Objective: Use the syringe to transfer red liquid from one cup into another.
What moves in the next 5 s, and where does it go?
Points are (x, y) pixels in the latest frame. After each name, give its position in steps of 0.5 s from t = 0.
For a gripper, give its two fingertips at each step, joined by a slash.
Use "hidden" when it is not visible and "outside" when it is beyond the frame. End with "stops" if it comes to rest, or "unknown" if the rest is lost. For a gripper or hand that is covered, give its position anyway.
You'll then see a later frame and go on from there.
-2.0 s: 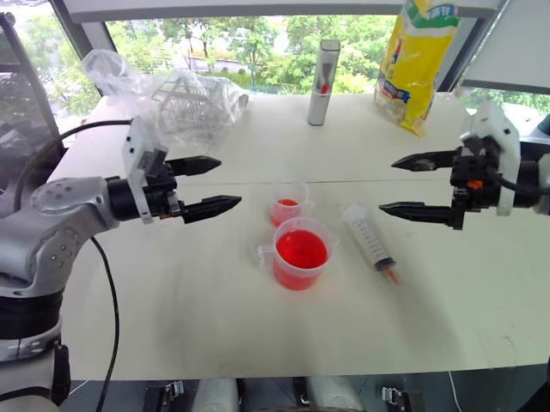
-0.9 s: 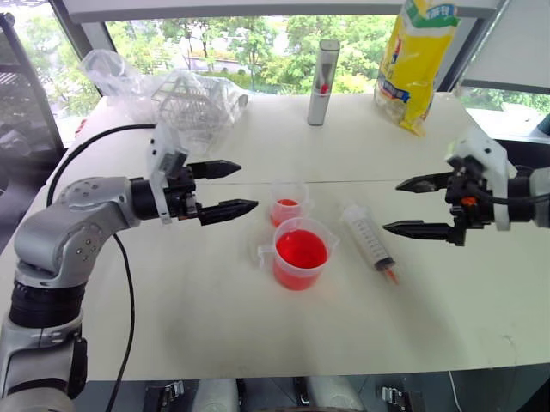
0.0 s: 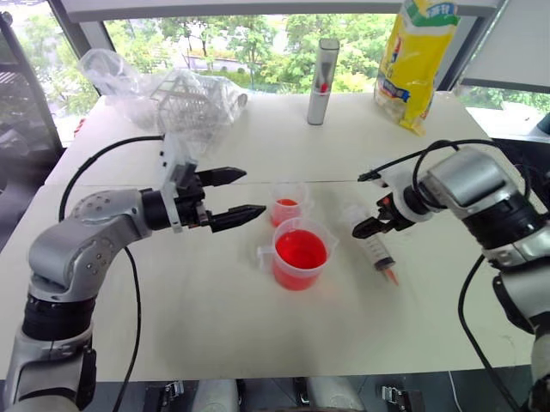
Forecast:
clear plastic syringe: (370, 240) (369, 240) (371, 227) (351, 174) (317, 168) (298, 207) (298, 207) (299, 208) (297, 210) (298, 210) (303, 207)
left gripper: (247, 173)/(266, 208) (247, 173)/(267, 207) (252, 162)/(271, 198) (258, 137)/(275, 176) (267, 119)/(280, 161) (276, 117)/(286, 164) (289, 138)/(294, 178) (306, 160)/(308, 171) (302, 161)/(306, 182) (305, 165)/(308, 178) (312, 161)/(315, 170)
right gripper: (359, 227)/(352, 235) (357, 233)/(351, 240) (359, 220)/(352, 227) (348, 167)/(330, 183) (320, 165)/(298, 184) (301, 202)/(284, 217) (301, 203)/(283, 219) (303, 206)/(286, 221) (302, 208)/(285, 223) (302, 208)/(285, 224) (308, 202)/(290, 217)

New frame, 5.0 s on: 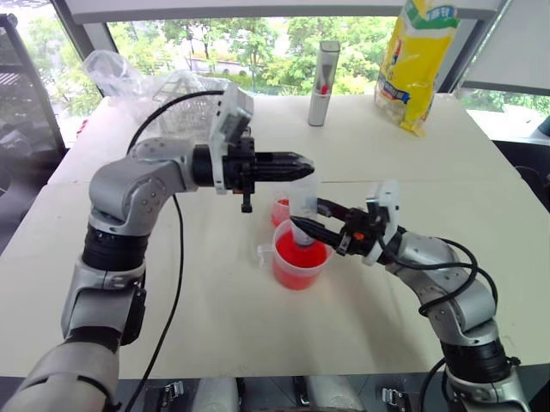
clear plastic syringe: (303, 207) (307, 203) (306, 204) (306, 204) (294, 207) (299, 192) (297, 177) (287, 189) (287, 173) (290, 101) (277, 120)
left gripper: (312, 161)/(315, 170) (317, 151)/(319, 158) (316, 150)/(317, 157) (316, 150)/(317, 157) (288, 115)/(302, 152) (262, 100)/(279, 132) (255, 86)/(272, 110) (247, 104)/(255, 124) (207, 68)/(222, 78) (217, 75)/(233, 85) (232, 51)/(252, 61)
right gripper: (308, 202)/(290, 217) (310, 202)/(292, 216) (309, 207)/(291, 221) (309, 208)/(292, 222) (300, 213)/(283, 230) (305, 193)/(289, 209) (306, 181)/(290, 197) (297, 195)/(280, 213) (295, 181)/(278, 199) (298, 114)/(279, 128) (285, 126)/(267, 138)

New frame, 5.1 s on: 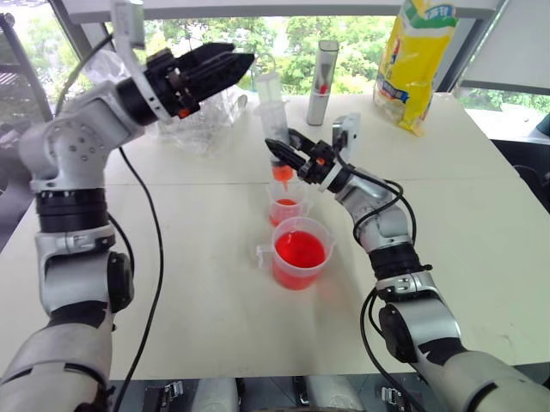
clear plastic syringe: (274, 124) (274, 126) (274, 131) (277, 135) (280, 140) (283, 145) (283, 148) (283, 144) (284, 140) (302, 118) (349, 121)
left gripper: (235, 46)/(255, 57) (259, 65)/(278, 76) (263, 71)/(266, 75) (267, 78)/(270, 82) (272, 87)/(275, 90) (277, 95)/(280, 99) (278, 100)/(281, 104) (274, 98)/(284, 106) (271, 95)/(287, 108) (255, 100)/(274, 118) (252, 135)/(270, 159)
right gripper: (282, 128)/(265, 140) (281, 130)/(264, 142) (280, 134)/(264, 147) (282, 136)/(266, 149) (285, 138)/(268, 151) (288, 141)/(270, 154) (288, 141)/(270, 154) (289, 137)/(271, 150) (289, 133)/(272, 146) (307, 112)/(289, 123) (349, 115)/(334, 123)

